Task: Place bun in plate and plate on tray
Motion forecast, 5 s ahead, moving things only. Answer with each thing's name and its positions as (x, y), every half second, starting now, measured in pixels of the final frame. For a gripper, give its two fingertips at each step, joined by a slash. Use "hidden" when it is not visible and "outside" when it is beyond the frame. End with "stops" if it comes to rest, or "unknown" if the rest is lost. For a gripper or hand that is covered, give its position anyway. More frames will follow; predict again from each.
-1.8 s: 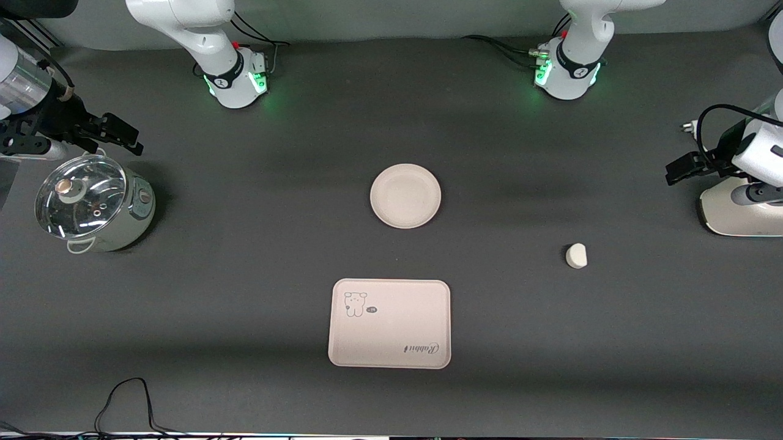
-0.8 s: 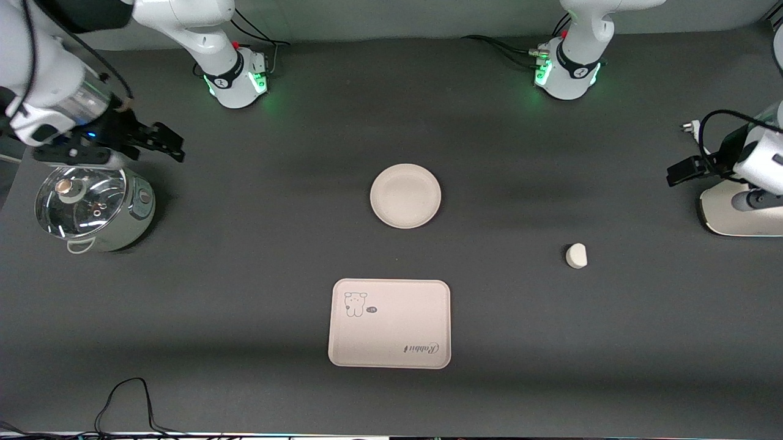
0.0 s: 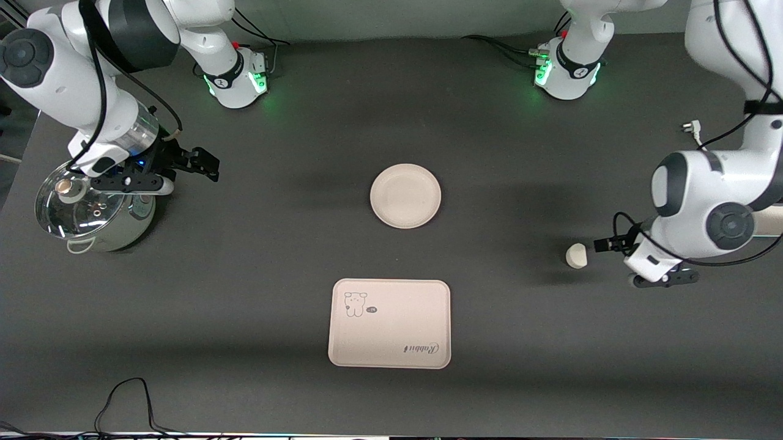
white bun: (576, 255) (576, 255) (576, 255) (576, 255) (581, 254) (602, 243) (621, 200) hidden hidden hidden hidden
robot's left gripper: (599, 247)/(636, 242) (570, 258)/(605, 254) (564, 262)/(597, 259) (564, 259)/(592, 257) (574, 261)/(582, 260) (593, 251)/(604, 250) (620, 209)/(633, 207) (552, 175)/(565, 172) (440, 180)/(451, 177) (404, 197)/(414, 194) (399, 197)/(413, 194)
robot's right gripper: (176, 178)/(215, 178) (185, 190)/(222, 191) (189, 191)/(227, 193) (201, 188)/(238, 188) (202, 188)/(238, 188) (205, 189)/(240, 189) (199, 189)/(234, 191) (199, 189)/(234, 191) (208, 187)/(242, 190) (228, 190)/(262, 192) (238, 189)/(273, 190)

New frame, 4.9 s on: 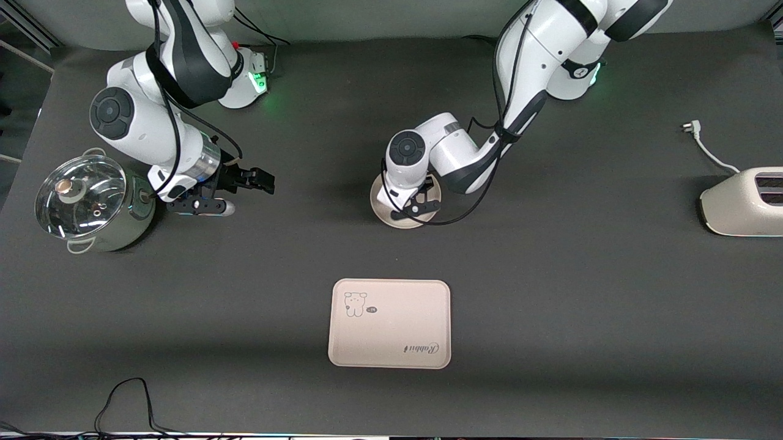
white bun: hidden hidden hidden (409, 194) (409, 194) (409, 194) (409, 194) (409, 194) (410, 198) (416, 209) (420, 219)
round beige plate: (405, 196) (405, 196) (405, 196) (405, 196) (405, 196) (405, 196) (405, 196) (405, 196) (405, 200) (407, 214) (410, 224)
robot's left gripper: (401, 197)/(411, 195) (391, 202)/(421, 194) (428, 229)/(461, 217) (543, 231)/(584, 219) (647, 211)/(692, 198) (654, 208)/(699, 194) (657, 202)/(705, 193) (658, 196)/(707, 189) (656, 193)/(705, 187) (657, 196)/(707, 191) (660, 201)/(711, 195)
robot's right gripper: (237, 189)/(271, 190) (241, 188)/(276, 188) (247, 190)/(281, 190) (283, 188)/(317, 186) (319, 191)/(350, 189) (339, 197)/(370, 196) (358, 198)/(387, 198) (360, 197)/(386, 197) (369, 199)/(378, 199) (370, 211)/(372, 211) (375, 216)/(376, 216)

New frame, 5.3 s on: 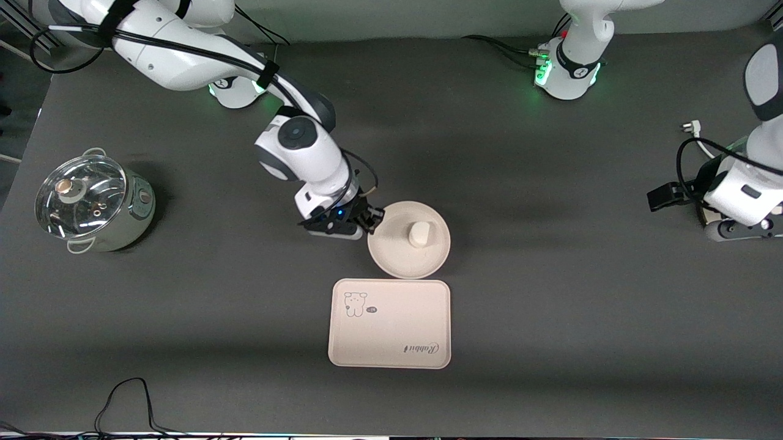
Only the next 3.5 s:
white bun: (420, 233) (379, 293) (389, 317) (400, 313) stops
round beige plate: (409, 240) (368, 302) (378, 324) (390, 321) stops
robot's left gripper: (653, 207)/(701, 201) (641, 209)/(688, 204) (636, 211)/(683, 207) (630, 214)/(675, 210) (635, 215)/(680, 210) (642, 206)/(688, 201) (639, 186)/(687, 180) (637, 188)/(684, 182)
robot's right gripper: (370, 233)/(371, 233) (326, 293)/(328, 293) (340, 315)/(341, 315) (357, 309)/(358, 309) (337, 319)/(357, 323) (264, 300)/(299, 310) (143, 261)/(181, 271) (71, 194)/(110, 202)

